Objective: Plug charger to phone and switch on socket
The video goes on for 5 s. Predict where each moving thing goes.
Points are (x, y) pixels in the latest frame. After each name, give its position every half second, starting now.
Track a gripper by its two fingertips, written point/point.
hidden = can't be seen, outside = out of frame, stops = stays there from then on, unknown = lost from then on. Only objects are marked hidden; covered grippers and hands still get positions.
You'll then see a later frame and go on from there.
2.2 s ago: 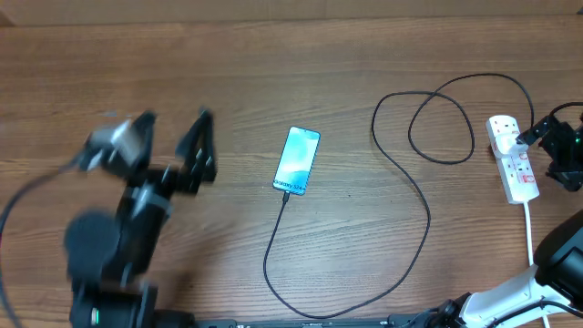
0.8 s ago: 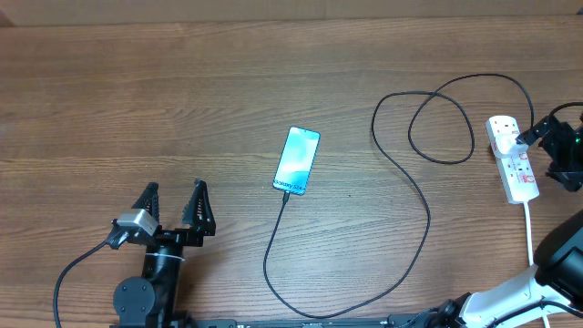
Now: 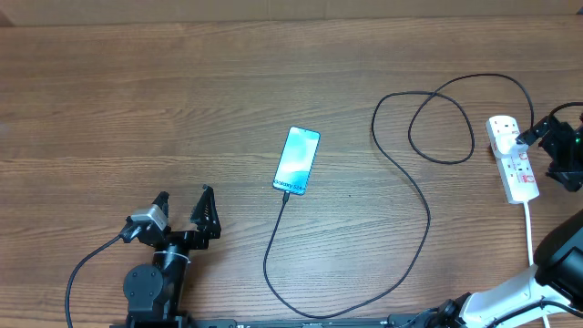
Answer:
robot's right gripper: (520, 139)/(549, 171) (520, 139)/(549, 171) (520, 139)/(549, 171) (520, 139)/(549, 171) (520, 139)/(549, 171) (520, 139)/(549, 171) (520, 139)/(549, 171) (520, 139)/(550, 171) (544, 117)/(579, 150) (457, 97)/(497, 114) (434, 93)/(472, 101)

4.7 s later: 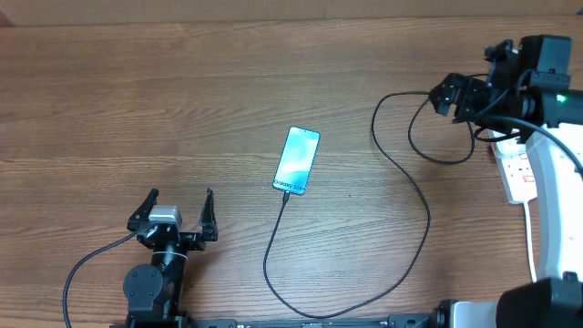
robot's right gripper: (430, 96)/(473, 108) (434, 106)/(482, 116) (418, 146)/(461, 155) (396, 182)/(433, 187) (388, 188)/(424, 187) (385, 199)/(422, 192) (387, 208)/(424, 199) (386, 208)/(425, 196) (382, 202)/(424, 184) (388, 198)/(434, 179) (388, 198)/(434, 179)

